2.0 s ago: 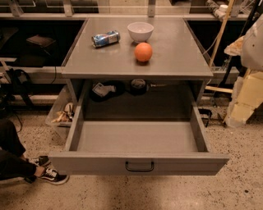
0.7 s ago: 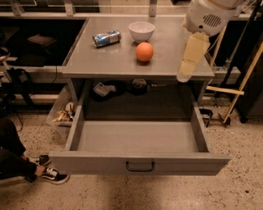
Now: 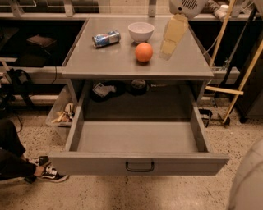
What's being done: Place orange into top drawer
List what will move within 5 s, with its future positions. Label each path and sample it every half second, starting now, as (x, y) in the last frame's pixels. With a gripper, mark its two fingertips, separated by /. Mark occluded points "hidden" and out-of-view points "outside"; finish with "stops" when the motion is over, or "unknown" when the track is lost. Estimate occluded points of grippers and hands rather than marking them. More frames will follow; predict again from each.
orange: (144, 52) (144, 52) (144, 52) (144, 52) (144, 52) (144, 52) (144, 52) (144, 52) (143, 53) (143, 53) (149, 49)
robot gripper with yellow fingers: (165, 57)/(167, 25) (160, 55)/(162, 24) (146, 50)/(148, 22) (132, 47)/(133, 24) (129, 46)/(131, 26) (136, 53)/(138, 35) (135, 59)/(137, 40) (136, 59)/(138, 42) (136, 60)/(138, 44) (137, 60)/(138, 47) (144, 56)/(145, 43)

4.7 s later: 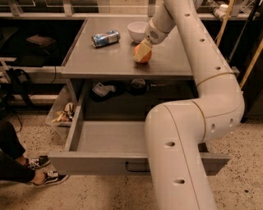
orange: (143, 54) (152, 47) (165, 41) (180, 35) (194, 30) (183, 54) (172, 82) (170, 86) (165, 105) (160, 124) (159, 129)
robot gripper with yellow fingers: (137, 60)/(138, 48) (147, 54)/(149, 41) (160, 50)/(162, 34) (174, 46)/(176, 27) (187, 42)/(190, 20) (179, 67)/(180, 43) (171, 94)/(169, 69) (169, 98)/(166, 74) (165, 116)/(161, 94) (160, 134)/(156, 114) (157, 139)/(156, 119)

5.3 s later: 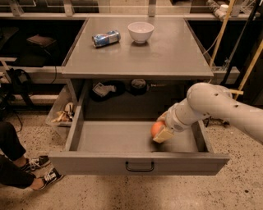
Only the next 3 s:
robot gripper with yellow fingers: (156, 141)/(158, 120) (155, 140)/(158, 120) (155, 143)/(159, 116) (156, 147)/(163, 110) (159, 139)/(172, 93) (164, 126)/(184, 71) (168, 112)/(196, 49)

